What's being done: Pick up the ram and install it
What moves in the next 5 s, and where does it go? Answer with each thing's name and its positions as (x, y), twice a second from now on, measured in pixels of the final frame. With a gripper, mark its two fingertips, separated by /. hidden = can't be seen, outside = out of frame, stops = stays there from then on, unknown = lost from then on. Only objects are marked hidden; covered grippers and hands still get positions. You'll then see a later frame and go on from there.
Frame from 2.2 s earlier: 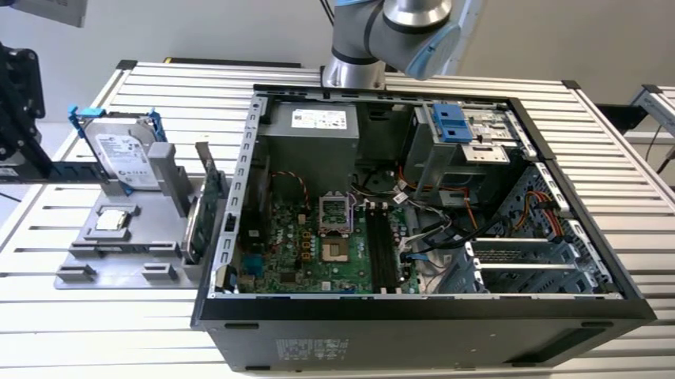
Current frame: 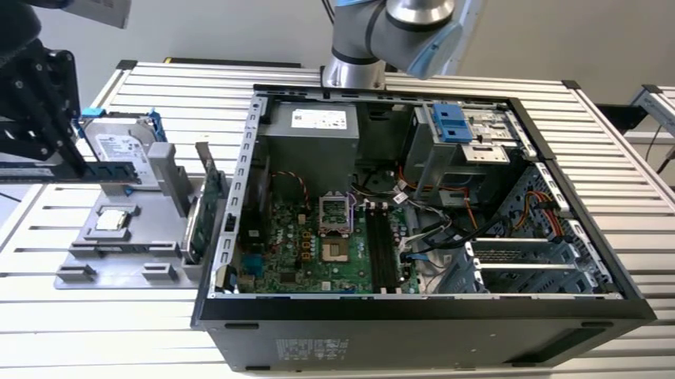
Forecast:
RAM stick: (58, 172) (68, 172) (78, 172) (89, 173) (99, 173) (110, 173) (121, 173) (135, 173) (148, 173) (162, 174) (175, 174)
gripper: (75, 173)/(75, 173) (86, 173)/(86, 173) (96, 173)/(96, 173) (106, 173)/(106, 173) (116, 173)/(116, 173) (126, 173)/(126, 173) (137, 173)/(137, 173) (149, 173)/(149, 173) (163, 173)/(163, 173) (177, 174)/(177, 174) (191, 174)/(191, 174)

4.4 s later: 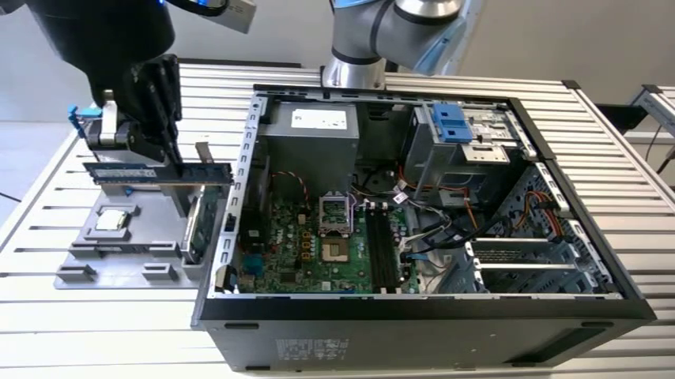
RAM stick: (159, 174) (173, 174) (186, 174) (199, 175) (212, 175) (225, 175) (238, 175) (249, 175) (261, 175) (272, 175) (284, 175)
gripper: (174, 174)/(174, 174) (188, 174)/(188, 174) (202, 174)/(202, 174) (215, 174)/(215, 174) (228, 174)/(228, 174) (241, 174)/(241, 174) (252, 174)/(252, 174) (264, 174)/(264, 174) (275, 175)/(275, 175) (286, 175)/(286, 175) (297, 175)/(297, 175)

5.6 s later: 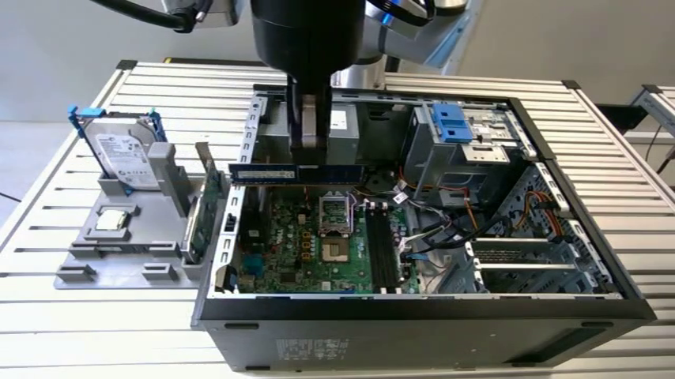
RAM stick: (296, 175) (307, 175) (318, 175) (328, 176) (338, 176) (348, 177) (358, 178) (366, 179) (373, 178) (382, 178) (392, 178)
gripper: (310, 175)/(310, 175) (321, 175)/(321, 175) (331, 175)/(331, 175) (341, 175)/(341, 175) (351, 176)/(351, 176) (361, 178)/(361, 178) (369, 179)/(369, 179) (376, 180)/(376, 180) (383, 178)/(383, 178) (392, 178)/(392, 178) (401, 178)/(401, 178)

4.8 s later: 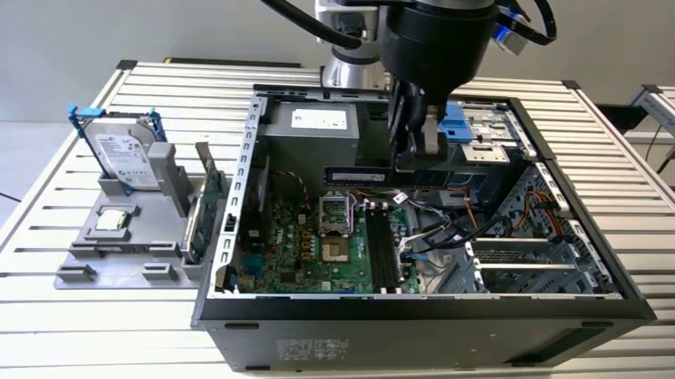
RAM stick: (388, 178) (397, 178) (405, 178) (412, 177) (419, 177) (424, 177) stops
gripper: (398, 178)/(398, 178) (406, 178)/(406, 178) (415, 178)/(415, 178) (422, 178)/(422, 178) (429, 178)/(429, 178) (436, 178)/(436, 178) stops

